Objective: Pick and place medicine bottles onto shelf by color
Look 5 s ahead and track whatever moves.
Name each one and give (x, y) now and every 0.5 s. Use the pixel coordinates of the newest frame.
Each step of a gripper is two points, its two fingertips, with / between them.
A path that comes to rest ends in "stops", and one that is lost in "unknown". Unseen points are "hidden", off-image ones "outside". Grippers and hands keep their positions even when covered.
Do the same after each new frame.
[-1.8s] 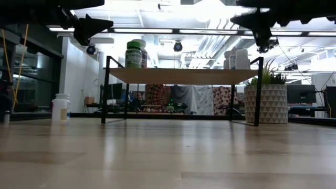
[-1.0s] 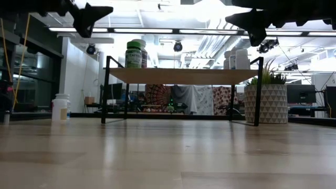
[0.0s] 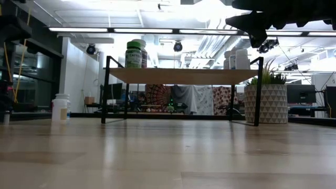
plain white medicine bottle: hidden hidden hidden hidden hidden hidden hidden hidden (44, 25) (121, 23) (127, 41)
robot's left gripper: outside outside outside outside outside outside outside outside (61, 21)/(51, 8) (126, 31)/(127, 27) (130, 59)/(133, 57)

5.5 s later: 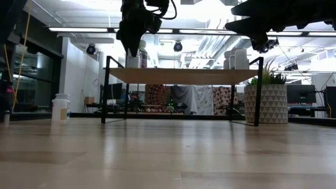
robot's left gripper: (131, 60)/(134, 58) (130, 60)/(134, 58) (131, 60)/(135, 57) (136, 51)/(142, 47) (157, 16)/(165, 9) outside (90, 58)/(101, 50) (70, 90)/(84, 89) (62, 96)/(77, 95) (55, 104)/(70, 105) (56, 104)/(70, 105)

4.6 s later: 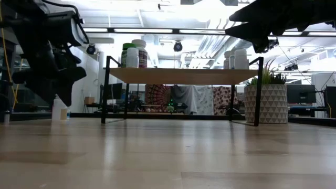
white bottle with tan label: (59, 110) (60, 110) (65, 109) (70, 103) (86, 87) (122, 65) (158, 44) (155, 53) (152, 60) stops
robot's left gripper: (55, 104)/(70, 106) (57, 104)/(69, 105) (61, 104)/(67, 105) (73, 95)/(79, 94) (74, 76)/(77, 71) (132, 19)/(134, 10) (154, 40)/(159, 37) (150, 52)/(155, 51) (149, 55)/(154, 54) (148, 55)/(156, 54) (146, 42)/(155, 40)

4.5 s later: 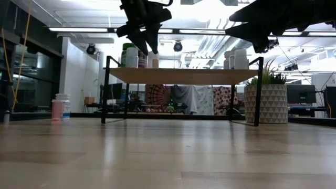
robot's left gripper: (148, 55)/(156, 54) (146, 42)/(155, 40) (138, 10)/(142, 2) outside outside outside outside outside outside outside outside

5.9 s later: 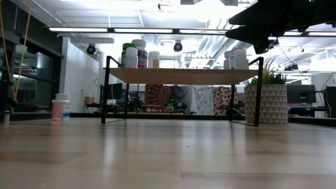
orange pill bottle: hidden hidden (134, 15) (178, 20) (167, 44) (161, 62) stops
robot's left gripper: outside outside (117, 19)/(110, 7) (175, 18)/(178, 13) (163, 41)/(169, 37) (155, 59)/(161, 57) (155, 59)/(161, 57) (155, 59)/(162, 57) (158, 51)/(166, 48) (174, 14)/(181, 5) outside

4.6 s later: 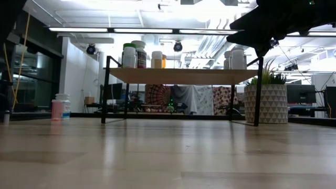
pink pill bottle: (57, 110) (57, 110) (57, 110) (57, 110) (57, 110) (57, 110) (57, 110) (57, 110) (58, 110) (64, 110) (77, 110)
robot's left gripper: (178, 1)/outside outside (106, 22)/(112, 12) (68, 73)/(79, 75) (59, 85)/(74, 89) (55, 94)/(72, 97) (51, 99)/(69, 104) (51, 104)/(68, 109) (52, 105)/(69, 110) (60, 107)/(74, 110) (73, 104)/(87, 106)

